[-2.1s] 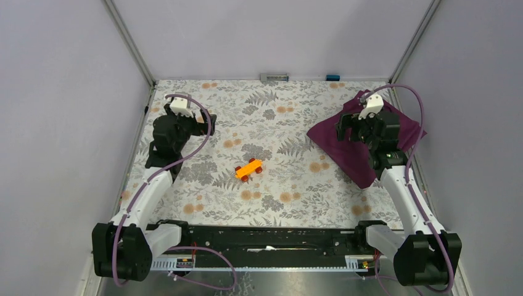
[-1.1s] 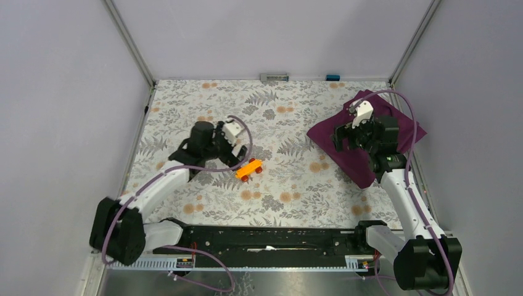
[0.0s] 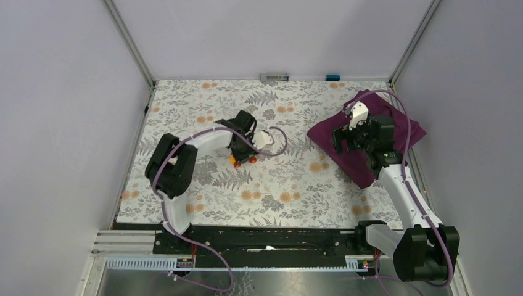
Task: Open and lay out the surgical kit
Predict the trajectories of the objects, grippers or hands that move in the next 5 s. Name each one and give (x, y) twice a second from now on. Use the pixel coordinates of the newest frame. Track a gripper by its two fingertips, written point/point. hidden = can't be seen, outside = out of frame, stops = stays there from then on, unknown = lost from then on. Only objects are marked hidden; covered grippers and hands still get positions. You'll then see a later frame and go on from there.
orange toy car: (243, 158) hidden hidden hidden hidden hidden (211, 83) stops
purple wrapping cloth: (365, 137) (365, 137) (365, 137) (365, 137) (365, 137) (365, 137) (361, 135) (336, 123) (311, 111) (286, 106) (286, 105)
robot's left gripper: (242, 156)/(243, 162) (229, 108)/(232, 115) (221, 85)/(229, 102) (212, 73)/(220, 89) (203, 76)/(212, 92) (208, 85)/(223, 100) (212, 113)/(229, 126) (210, 117)/(228, 130) (199, 120)/(219, 130) (195, 116)/(217, 122) (223, 107)/(241, 105)
robot's right gripper: (331, 139)/(351, 129) (332, 141)/(353, 132) (332, 142)/(353, 132) (333, 143)/(353, 134) (333, 145)/(353, 135) (334, 147)/(355, 139) (335, 163)/(350, 155) (322, 154)/(326, 151) (280, 126)/(285, 124) (236, 118)/(253, 113) (292, 87)/(311, 87)

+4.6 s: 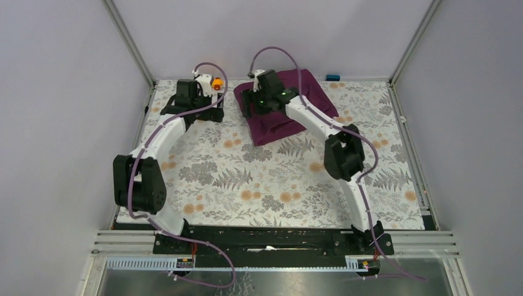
robot's left gripper: (202, 112)/(223, 115) (234, 106)/(252, 103) (244, 113)/(261, 109) (245, 123)/(258, 121) (237, 122)/(251, 120) (240, 126)/(250, 125) (239, 128)/(251, 127) (231, 115)/(247, 115) (275, 101)/(288, 112) (303, 126)/(312, 138) (304, 124)/(314, 135)
robot's right gripper: (243, 114)/(260, 109) (309, 84)/(328, 85) (314, 100)/(331, 104) (311, 116)/(325, 120) (310, 119)/(323, 125) (305, 128)/(318, 132) (305, 129)/(319, 133) (309, 119)/(325, 119) (334, 119)/(355, 118) (348, 127)/(369, 130) (347, 129)/(366, 131)

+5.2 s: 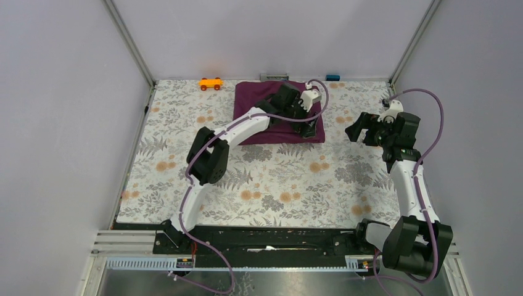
purple wrapping cloth: (278, 113) (278, 113) (278, 113) (278, 113) (274, 112) (246, 107) (239, 117) stops
robot's left gripper: (304, 122)/(314, 133) (301, 125)/(310, 134) (304, 128)/(309, 133) (307, 128)/(307, 129) (292, 107)/(292, 107) (152, 96)/(153, 96) (127, 158)/(150, 151) (143, 138)/(163, 131) (151, 137)/(170, 129) stops
robot's right gripper: (347, 129)/(366, 131) (347, 129)/(366, 132) (347, 130)/(366, 132) (347, 130)/(366, 133) (347, 130)/(366, 133) (346, 130)/(365, 133) (342, 131)/(360, 133) (271, 124)/(287, 110) (233, 142)/(246, 127) (230, 137)/(239, 128) (235, 128)/(235, 128)

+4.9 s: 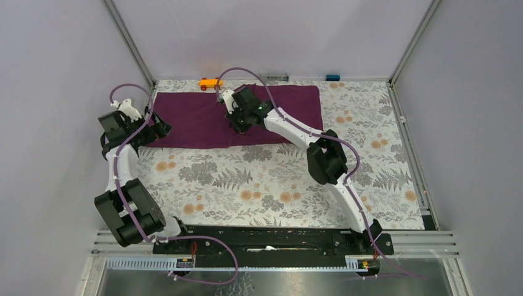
purple wrapping cloth: (239, 117) (239, 117) (263, 115) (278, 120) (279, 123) stops
robot's left gripper: (154, 136)/(171, 128) (154, 136)/(171, 128) (154, 129)/(172, 122) (166, 125)/(185, 120) (193, 102)/(208, 98) (220, 95)/(231, 94) (230, 100)/(234, 100) (231, 98)/(232, 98) (226, 97)/(226, 97) (228, 143)/(228, 143) (220, 131)/(231, 144)
robot's right gripper: (234, 129)/(235, 128) (240, 124)/(240, 124) (334, 93)/(334, 93) (410, 145)/(435, 149) (362, 132)/(382, 130) (349, 133)/(368, 130) (348, 137)/(367, 134) stops

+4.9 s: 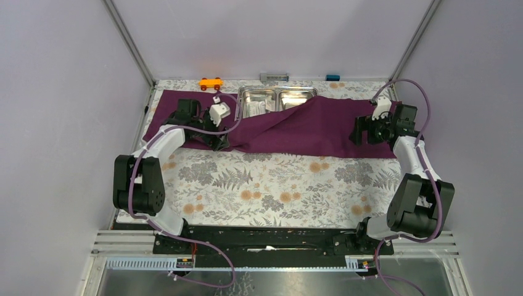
purple wrapping cloth: (281, 125) (281, 125) (281, 125) (281, 125) (281, 125) (281, 125) (281, 125) (280, 129) (282, 142) (280, 146) (279, 147)
robot's left gripper: (219, 132)/(230, 145) (233, 133)/(240, 150) (233, 144)/(234, 147) (232, 141)/(232, 141) (230, 142)/(230, 142) (229, 142)/(229, 142) (228, 142)/(228, 142) (217, 156)/(217, 156) (202, 191)/(203, 195) (194, 165)/(205, 187) (190, 146)/(206, 155)
robot's right gripper: (349, 137)/(369, 133) (349, 139)/(369, 135) (348, 138)/(367, 133) (319, 118)/(335, 105) (301, 112)/(310, 93) (299, 121)/(304, 101) (301, 117)/(302, 107) (307, 133)/(307, 133) (315, 191)/(316, 186) (308, 196)/(311, 175) (306, 182)/(315, 162)

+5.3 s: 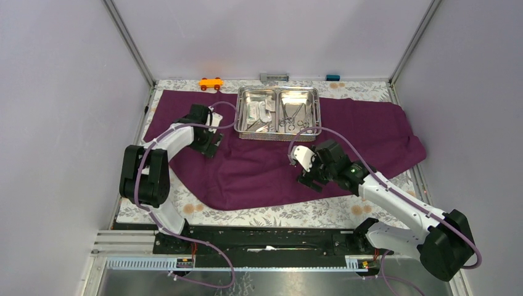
robot's left gripper: (194, 149)/(210, 157) (194, 150)/(201, 152) (198, 153)/(198, 153) (171, 152)/(171, 152) (130, 180)/(130, 180) (116, 197)/(136, 198) (121, 167)/(149, 168) (171, 144)/(193, 152) (178, 140)/(200, 149) stops
robot's right gripper: (308, 183)/(316, 163) (308, 183)/(317, 164) (308, 184)/(317, 165) (308, 179)/(317, 160) (313, 168)/(324, 149) (325, 173)/(336, 154) (358, 169)/(374, 155) (376, 157)/(396, 150) (388, 178)/(396, 176) (397, 184)/(398, 184) (382, 158)/(404, 155)

